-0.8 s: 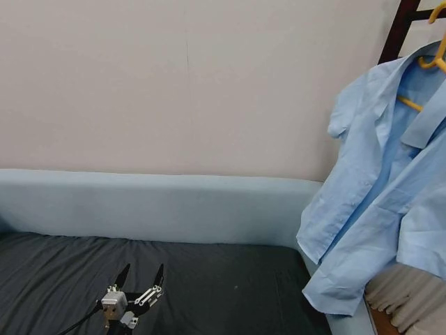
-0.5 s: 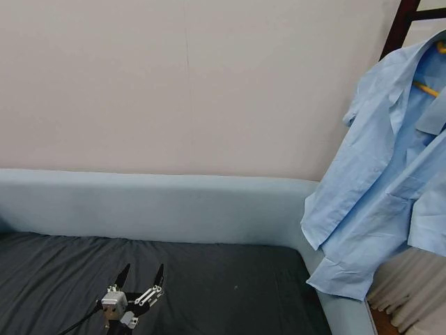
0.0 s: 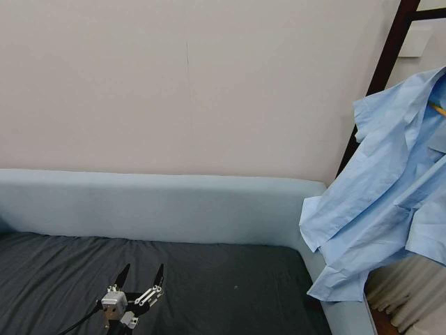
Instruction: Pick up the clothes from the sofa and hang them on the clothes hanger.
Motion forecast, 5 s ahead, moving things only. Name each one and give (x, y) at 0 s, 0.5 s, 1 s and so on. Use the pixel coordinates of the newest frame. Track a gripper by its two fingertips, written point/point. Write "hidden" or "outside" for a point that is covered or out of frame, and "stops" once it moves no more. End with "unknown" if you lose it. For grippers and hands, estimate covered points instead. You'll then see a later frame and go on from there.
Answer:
light blue shirt: (399, 184) (387, 187) (401, 186) (405, 164) (412, 157) (418, 156) (420, 164) (422, 171) (423, 182) (424, 194) (422, 197)
yellow clothes hanger: (443, 106) (436, 113) hidden (443, 73) hidden hidden hidden hidden hidden hidden hidden

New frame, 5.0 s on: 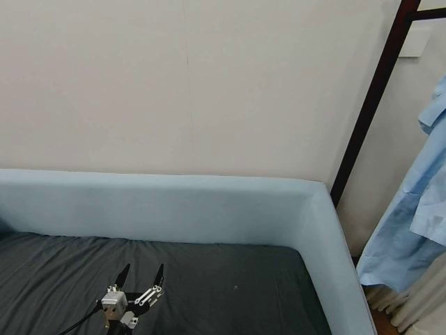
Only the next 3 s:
robot's right gripper: outside outside (396, 74)/(346, 85) (338, 163)/(306, 167) (333, 229)/(302, 234) (368, 260)/(332, 261) (367, 267)/(330, 268)

